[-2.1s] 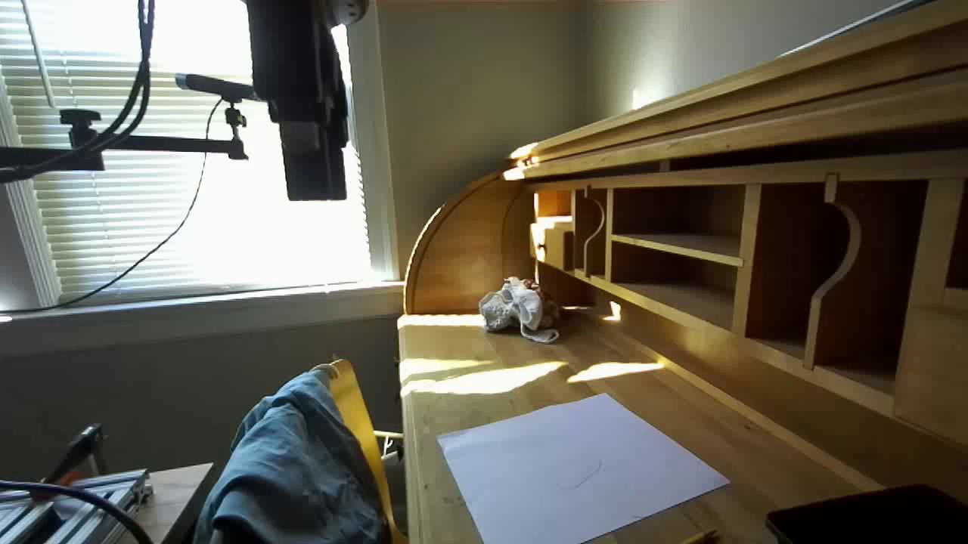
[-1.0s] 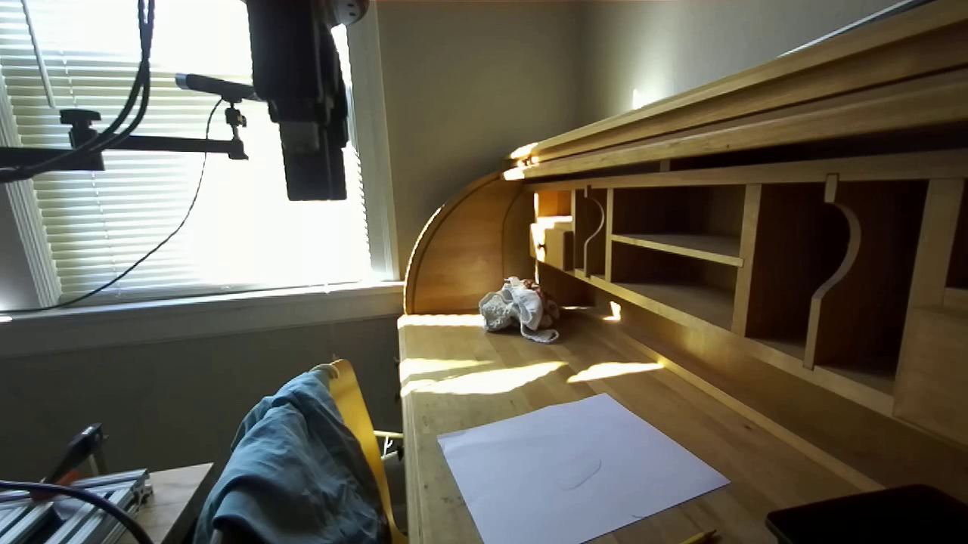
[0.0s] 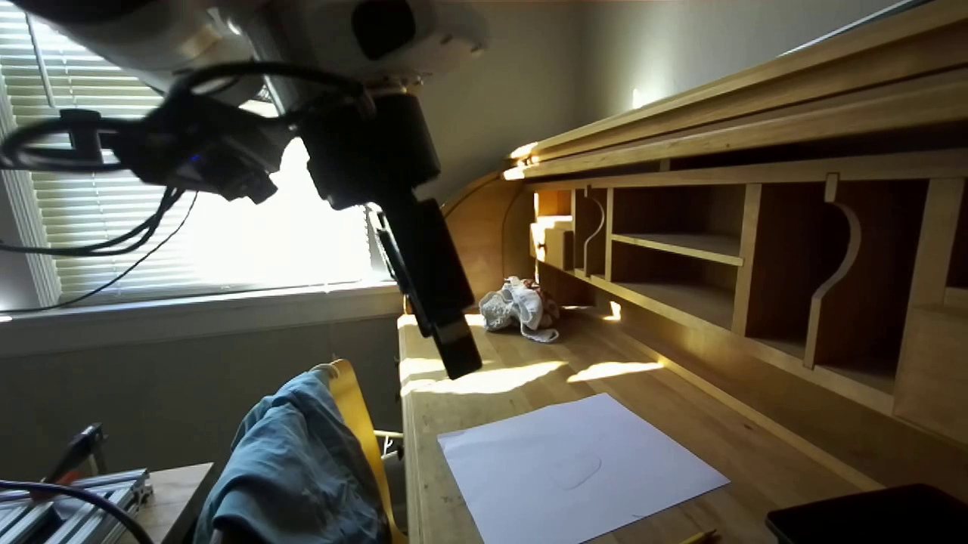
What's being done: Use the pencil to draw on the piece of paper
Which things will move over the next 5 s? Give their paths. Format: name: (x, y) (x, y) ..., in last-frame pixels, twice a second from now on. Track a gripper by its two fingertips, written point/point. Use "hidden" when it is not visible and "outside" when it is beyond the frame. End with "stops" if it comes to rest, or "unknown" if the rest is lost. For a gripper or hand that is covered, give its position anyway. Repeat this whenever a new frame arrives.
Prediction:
gripper: (465, 367)/(438, 332) (543, 468)/(489, 409) (622, 527)/(550, 453) outside/(603, 480) outside/(604, 479) (660, 535)/(592, 469) outside/(631, 499) outside/(638, 517) outside/(639, 516) outside/(661, 528) outside/(675, 539)

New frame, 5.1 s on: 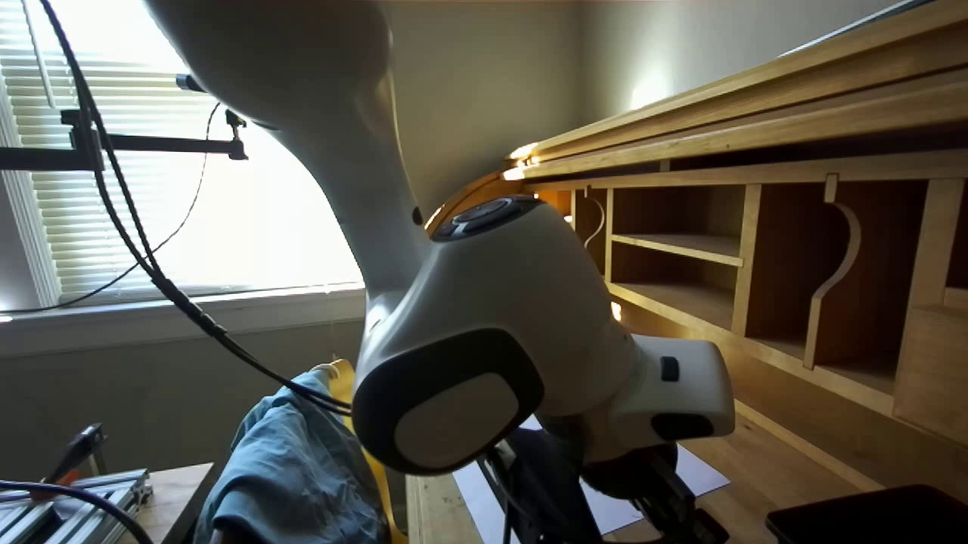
yellow pencil: hidden hidden hidden (590, 420) (584, 413) (611, 414) (608, 404) (597, 391) (625, 370) (639, 353) (618, 379)
gripper: outside/(678, 541) (675, 539)/(668, 533) (641, 469)/(634, 465) (611, 403)/(604, 402) (584, 399)/(577, 399) (602, 401)/(595, 403) (604, 401)/(597, 404) (574, 393)/(568, 396) (593, 390)/(589, 394) (617, 376)/(614, 381) (598, 405)/(596, 409)

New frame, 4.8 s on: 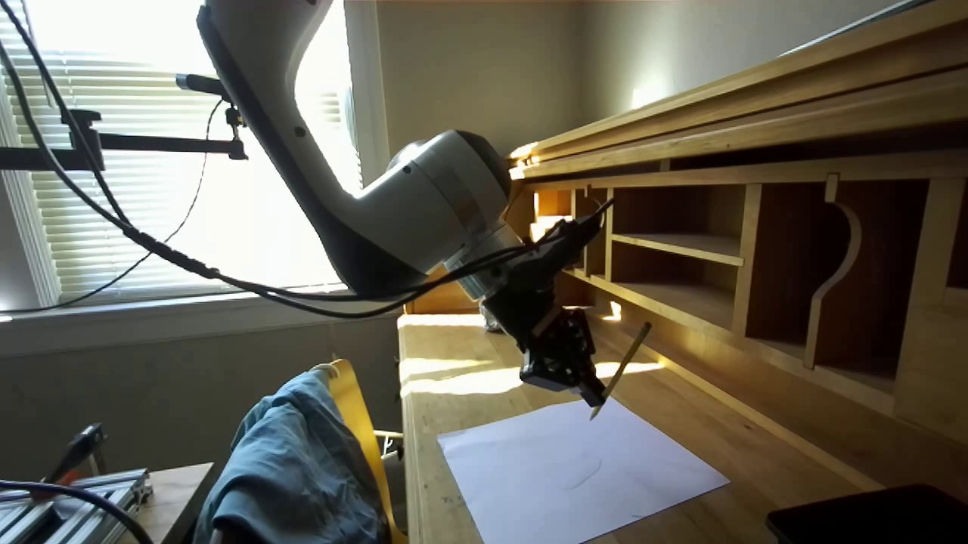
yellow pencil: (620, 372) (616, 390) (611, 397) (612, 399) (611, 396) (603, 388) (596, 381) (587, 391) (579, 401) (590, 411) (603, 413)
gripper: (601, 396)/(599, 400) (599, 413)/(596, 418) (594, 419)/(592, 423) (595, 420)/(593, 425) (600, 418)/(598, 422) (594, 408)/(592, 413) (581, 400)/(579, 404) (570, 405)/(568, 409) (559, 416)/(557, 421) (570, 428)/(568, 433) (586, 434)/(584, 439)

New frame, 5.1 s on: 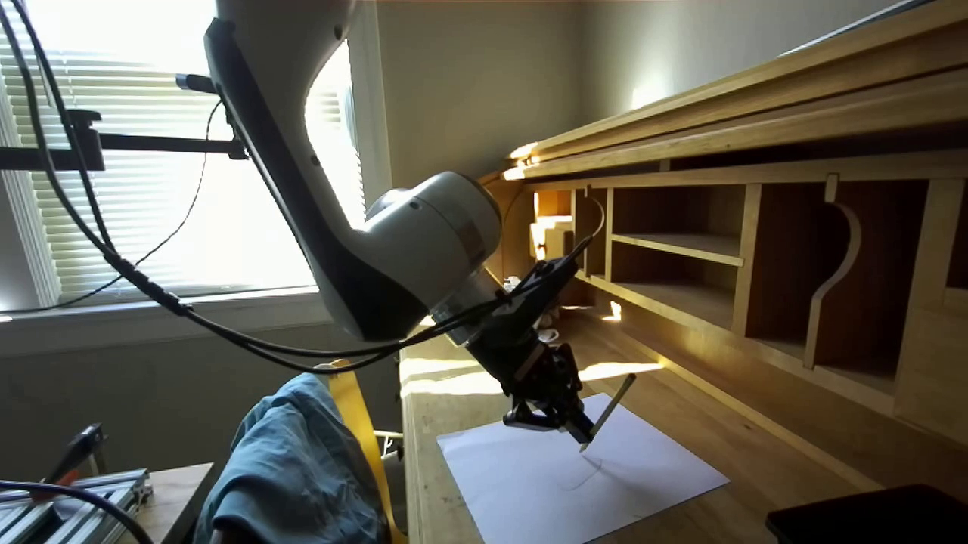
yellow pencil: (607, 413) (610, 406) (617, 400) (622, 398) (622, 399) (622, 399) (618, 402) (612, 406) (610, 410) (603, 415) (594, 420)
white sheet of paper: (567, 470) (567, 470) (567, 470) (567, 470) (567, 470) (567, 470) (565, 472) (557, 478) (555, 484) (548, 489) (538, 497)
gripper: (589, 432)/(586, 438) (593, 424)/(591, 429) (599, 418)/(597, 423) (605, 416)/(603, 421) (604, 417)/(602, 422) (605, 418)/(603, 423) (602, 419)/(599, 424) (593, 425)/(591, 430) (593, 429)/(590, 433) (589, 431)/(586, 436) (577, 440)/(575, 445)

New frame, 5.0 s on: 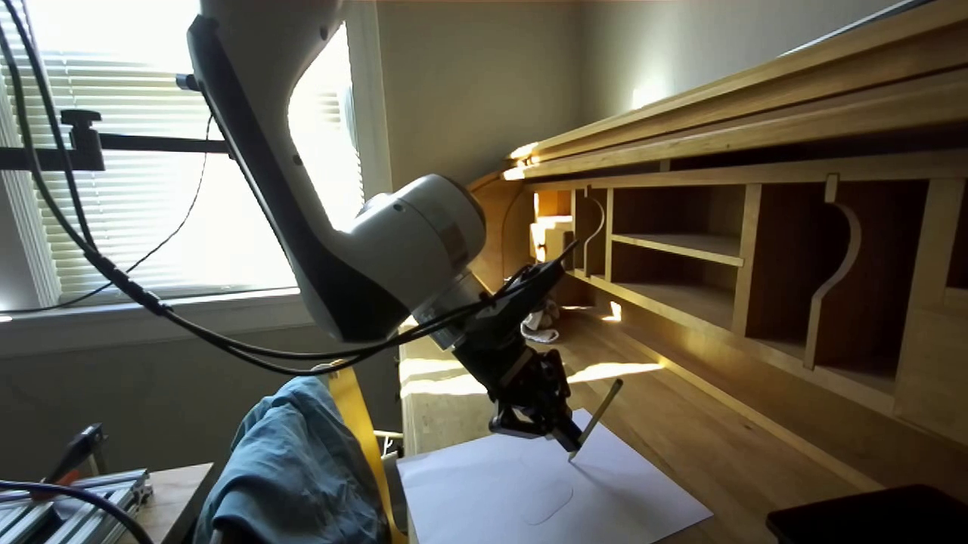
yellow pencil: (594, 420) (597, 424) (610, 413) (618, 409) (626, 408) (631, 418) (620, 425) (602, 420) (593, 408) (603, 406) (620, 413)
gripper: (577, 440)/(575, 445) (580, 444)/(577, 449) (592, 432)/(590, 437) (598, 427)/(596, 432) (609, 431)/(608, 436) (617, 445)/(615, 450) (602, 454)/(600, 459) (587, 447)/(585, 452) (576, 433)/(574, 438) (586, 430)/(585, 434) (603, 439)/(601, 444)

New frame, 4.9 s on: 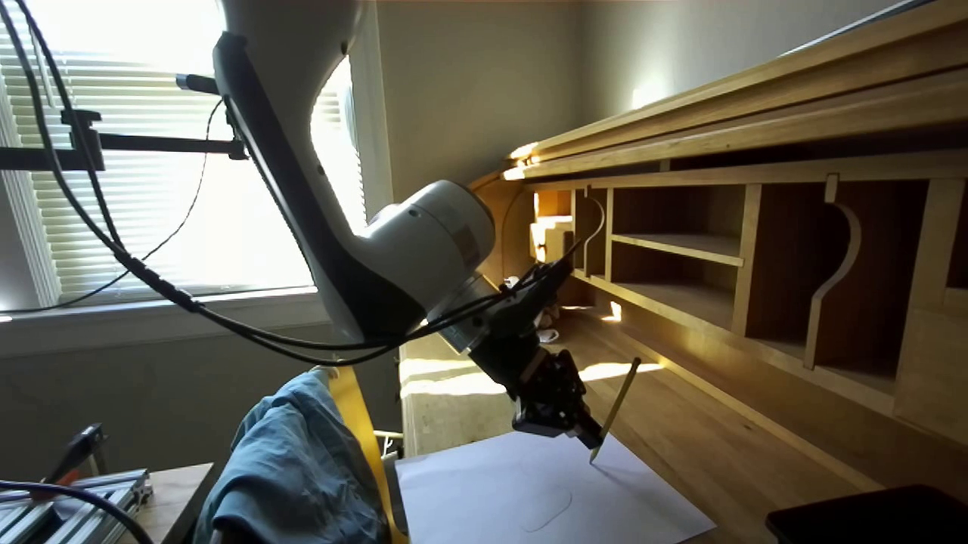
yellow pencil: (614, 411) (628, 413) (628, 405) (591, 411) (548, 416) (522, 410) (511, 417) (508, 429) stops
gripper: (598, 436)/(596, 441) (614, 445)/(612, 450) (618, 439)/(617, 444) (568, 433)/(565, 438) (530, 408)/(526, 412) (506, 395)/(501, 398) (501, 397)/(496, 400) (501, 405)/(496, 407) (504, 404)/(488, 410) (493, 380)/(450, 396) (492, 348)/(438, 372)

